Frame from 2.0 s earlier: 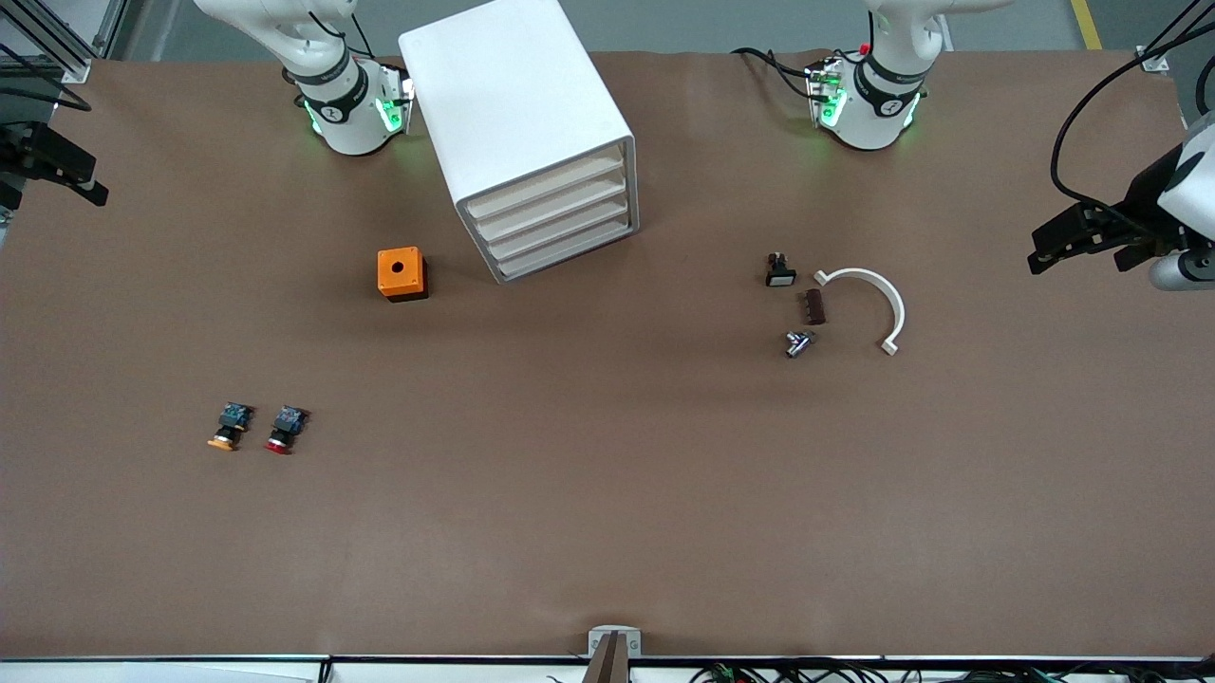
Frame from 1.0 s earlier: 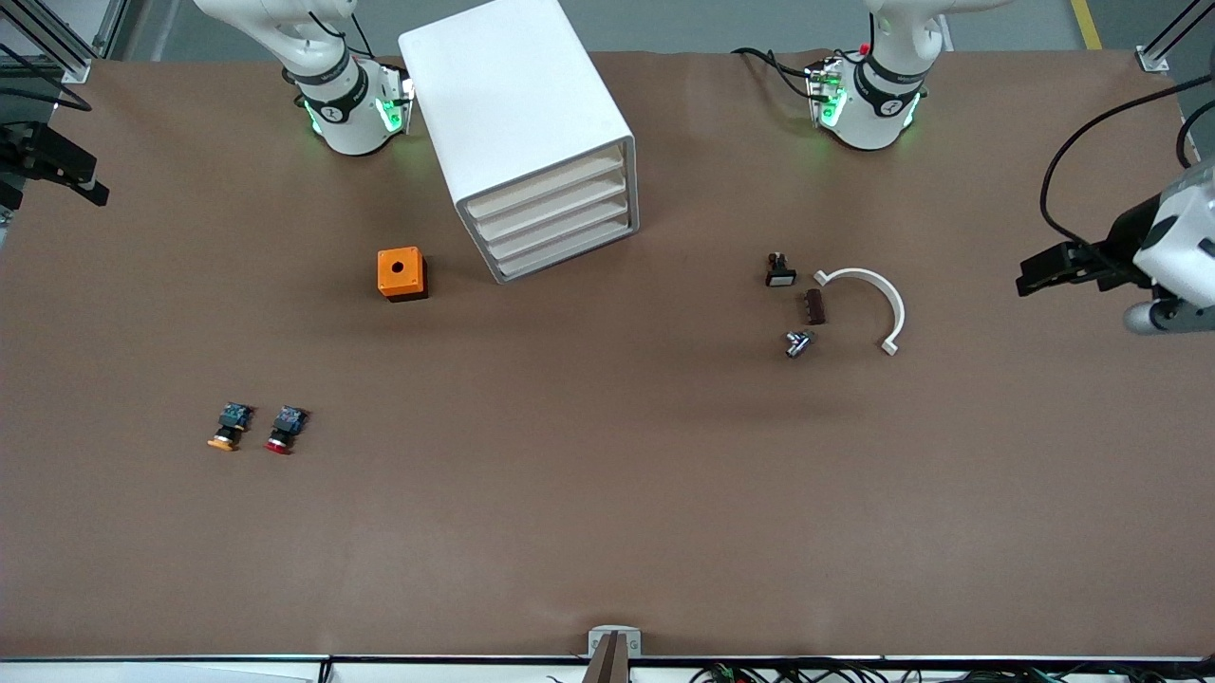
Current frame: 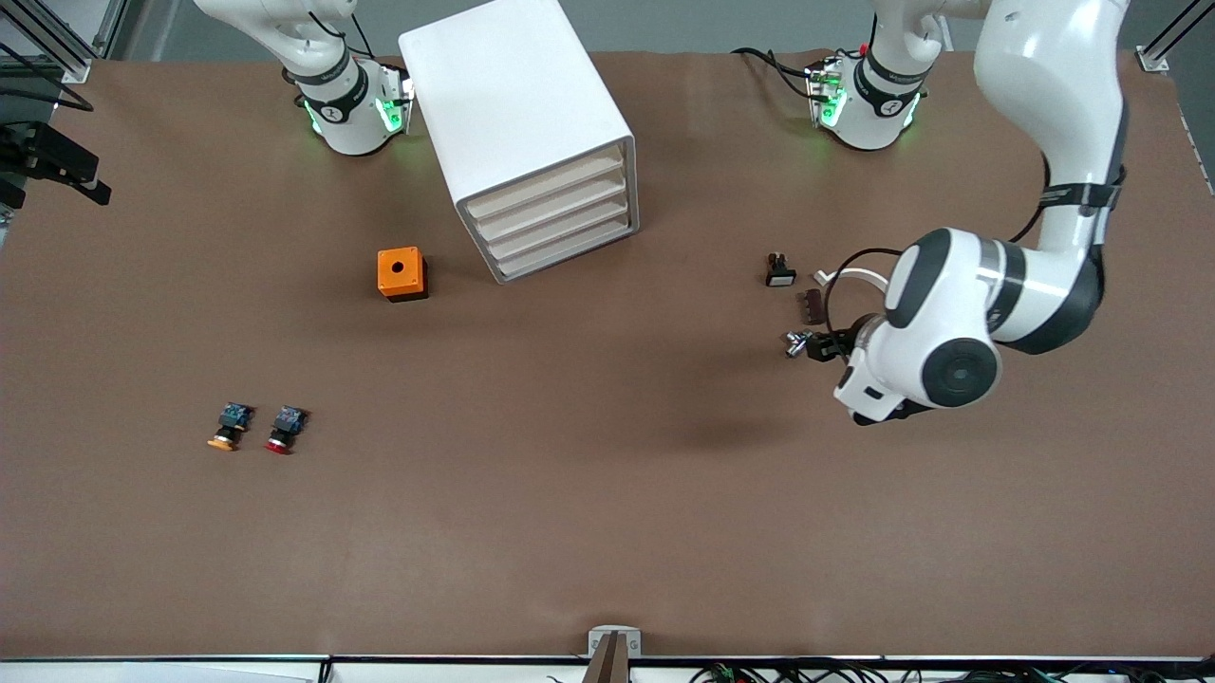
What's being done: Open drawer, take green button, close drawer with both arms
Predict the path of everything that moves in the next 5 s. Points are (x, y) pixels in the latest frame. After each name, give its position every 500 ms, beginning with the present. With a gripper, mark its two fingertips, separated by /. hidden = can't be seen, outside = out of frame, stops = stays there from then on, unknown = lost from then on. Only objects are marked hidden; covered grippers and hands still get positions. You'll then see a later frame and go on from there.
white drawer: (530, 182) (530, 182) (530, 182) (530, 182) (530, 182) (530, 182) (530, 182) (530, 182) (530, 182) (543, 202) (563, 236)
robot's left gripper: (818, 339)/(874, 323) (723, 325)/(770, 295) (661, 306)/(689, 262) (623, 288)/(634, 243) (605, 280)/(608, 250) (599, 257)/(601, 236) (588, 233)/(589, 212) (582, 208)/(583, 197) (583, 206)/(583, 201) (599, 234)/(599, 230) (623, 268)/(624, 264)
robot's right gripper: (26, 202)/(107, 199) (26, 202)/(106, 199) (24, 202)/(104, 199) (5, 200)/(89, 197) (27, 236)/(107, 233) (59, 271)/(133, 269) (83, 300)/(152, 303) (151, 283)/(213, 305) (241, 266)/(299, 297) (294, 253)/(348, 288) (368, 239)/(415, 279)

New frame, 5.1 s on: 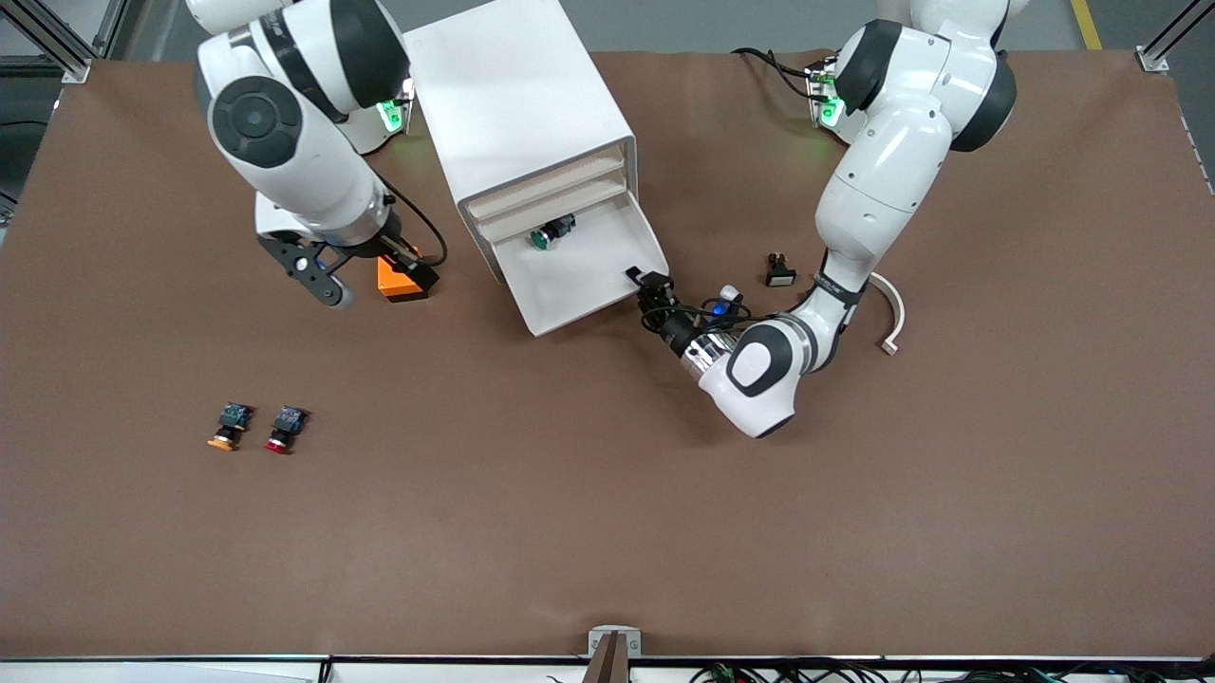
white drawer: (568, 243) (573, 254) (579, 265) (585, 275) stops
green push button: (552, 231) (558, 242) (563, 252) (568, 262) (568, 262) (568, 262) (568, 262) hidden hidden hidden hidden
robot's left gripper: (628, 274)/(629, 270) (651, 298)/(652, 293) (657, 306)/(658, 297) (657, 346)/(673, 306) (687, 361)/(722, 317) (727, 378)/(770, 340) (760, 365)/(806, 328) (771, 327)/(824, 293) (809, 371)/(858, 334) (793, 375)/(843, 341) (762, 385)/(811, 353)
robot's right gripper: (381, 239)/(426, 279) (449, 225)/(486, 267) (484, 211)/(512, 258) (506, 219)/(523, 269) (510, 221)/(525, 272) (503, 236)/(518, 290) (521, 251)/(531, 305) (555, 248)/(559, 301) (563, 248)/(559, 301) (569, 250)/(566, 303) (584, 258)/(576, 308)

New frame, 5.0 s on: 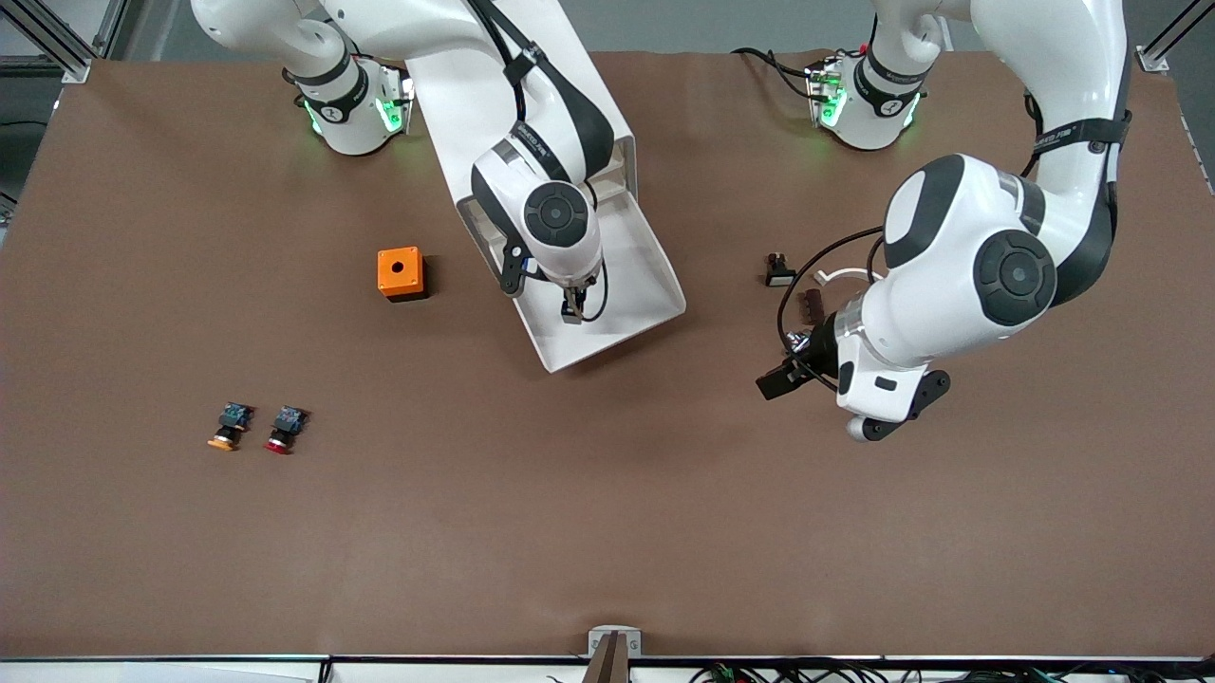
robot's left gripper: (763, 385)/(813, 353) (764, 388)/(813, 356) (746, 391)/(796, 360) (746, 394)/(795, 364) (745, 398)/(793, 367) (744, 400)/(792, 369) (743, 402)/(791, 371) (744, 403)/(791, 372) stops
robot's right gripper: (583, 257)/(577, 307) (584, 258)/(579, 309) (568, 248)/(601, 291) (568, 264)/(622, 275) (589, 293)/(643, 280) (597, 300)/(648, 278) (601, 305)/(649, 278) (615, 302)/(656, 274) (603, 306)/(636, 272) (581, 301)/(614, 265) (565, 287)/(598, 251)

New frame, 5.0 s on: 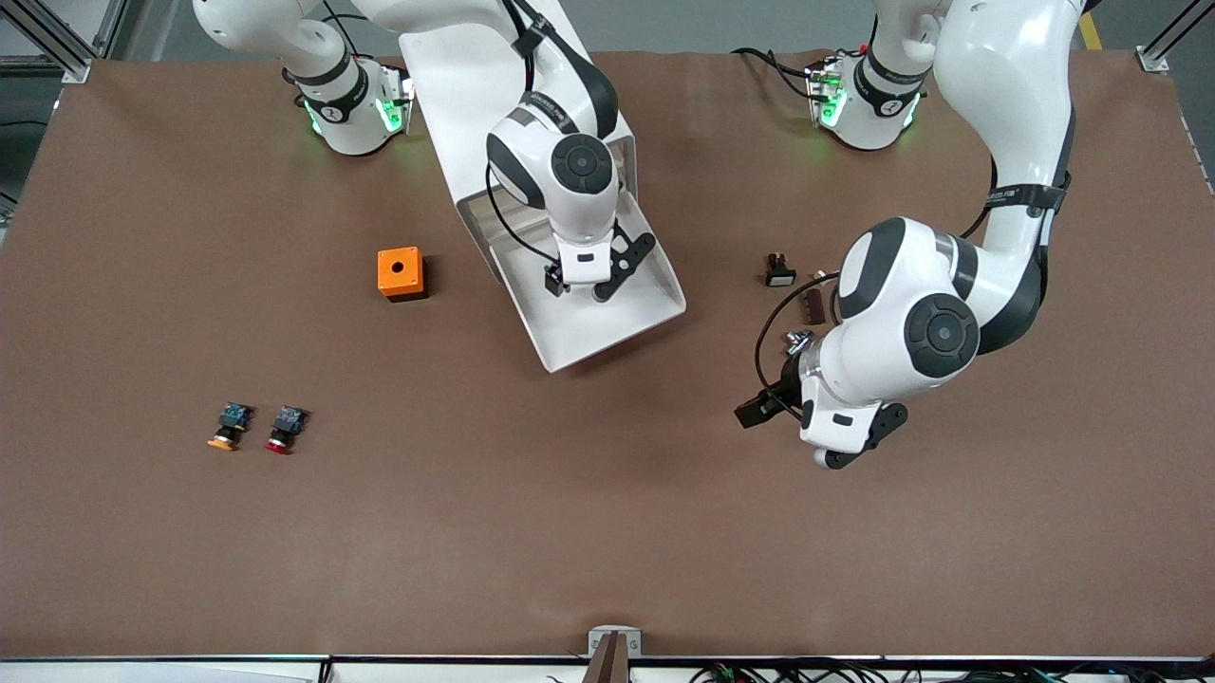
robot's left gripper: (743, 412)/(790, 381) (743, 413)/(790, 382) (742, 415)/(789, 384) (743, 417)/(789, 385) (742, 417)/(789, 386) (754, 426)/(791, 384) (781, 456)/(782, 394) (794, 463)/(777, 401) stops

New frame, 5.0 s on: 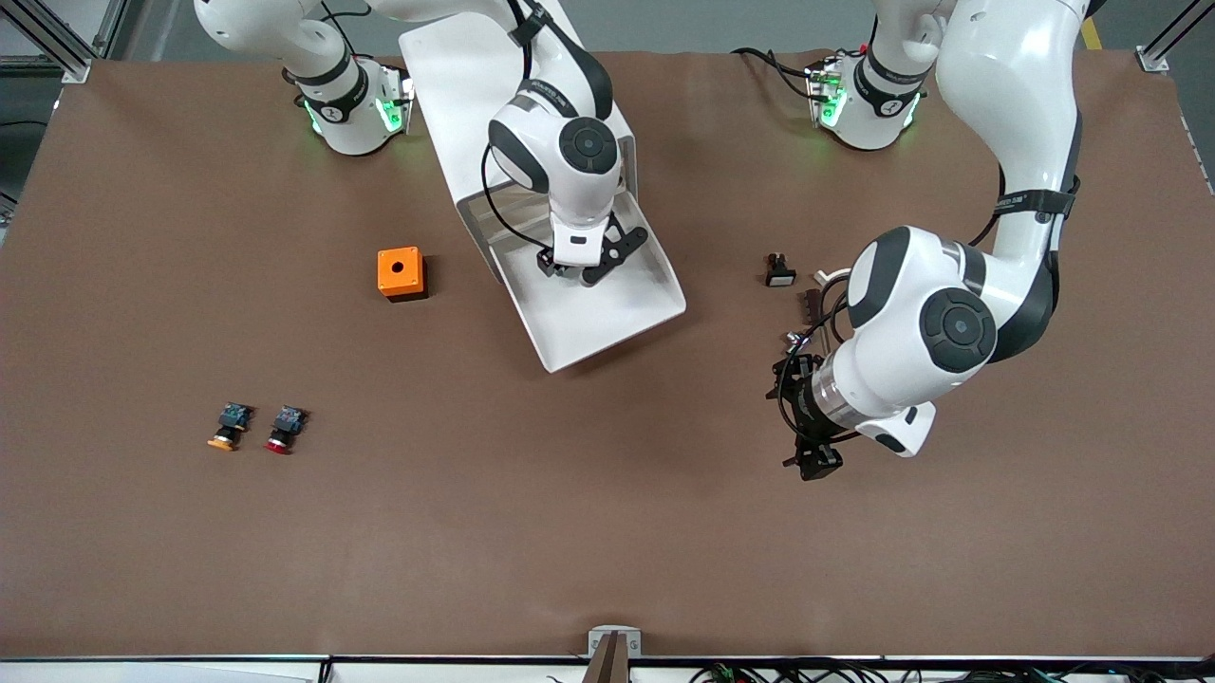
robot's left gripper: (788, 462)/(771, 400) (789, 465)/(772, 403) (787, 466)/(778, 405) (739, 436)/(774, 393) (716, 421)/(764, 396) (676, 407)/(726, 389) (657, 403)/(705, 383) (640, 392)/(687, 372) (617, 378)/(664, 357) (599, 363)/(647, 343) (590, 354)/(638, 336)
robot's right gripper: (557, 269)/(587, 245) (571, 269)/(604, 244) (578, 275)/(613, 251) (545, 293)/(585, 272) (445, 335)/(491, 323) (343, 376)/(389, 355) (291, 436)/(321, 395) (302, 464)/(317, 422) (303, 461)/(317, 419) (313, 461)/(327, 421) (322, 463)/(335, 422)

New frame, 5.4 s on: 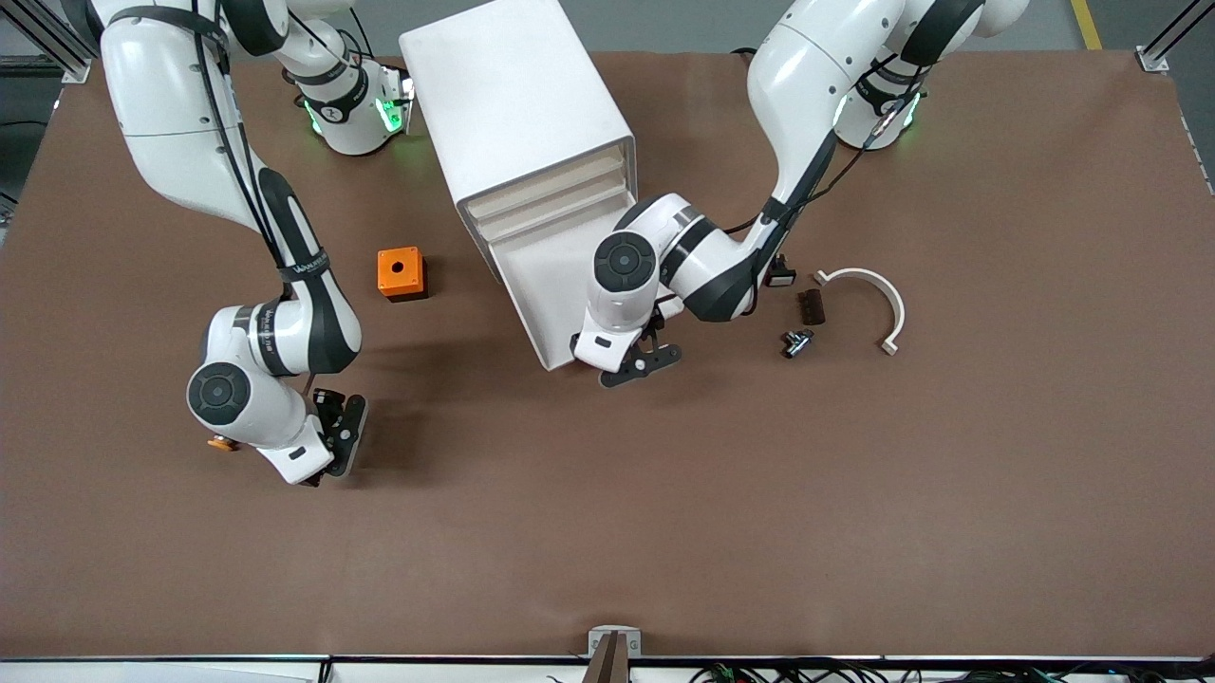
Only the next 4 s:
white drawer: (583, 273) (583, 273) (580, 268) (560, 235) (540, 200) (530, 184) stops
robot's left gripper: (591, 355)/(638, 336) (601, 363)/(648, 345) (598, 357)/(645, 340) (571, 325)/(618, 310) (539, 283)/(586, 271) (527, 260)/(573, 247) (525, 255)/(570, 242) (568, 268)/(620, 253) (782, 280)/(848, 268)
robot's right gripper: (324, 470)/(340, 421) (312, 470)/(329, 420) (258, 443)/(289, 395) (225, 397)/(272, 357) (206, 347)/(263, 317) (167, 301)/(235, 286) (119, 271)/(193, 266) (78, 269)/(156, 268) (56, 250)/(132, 253)

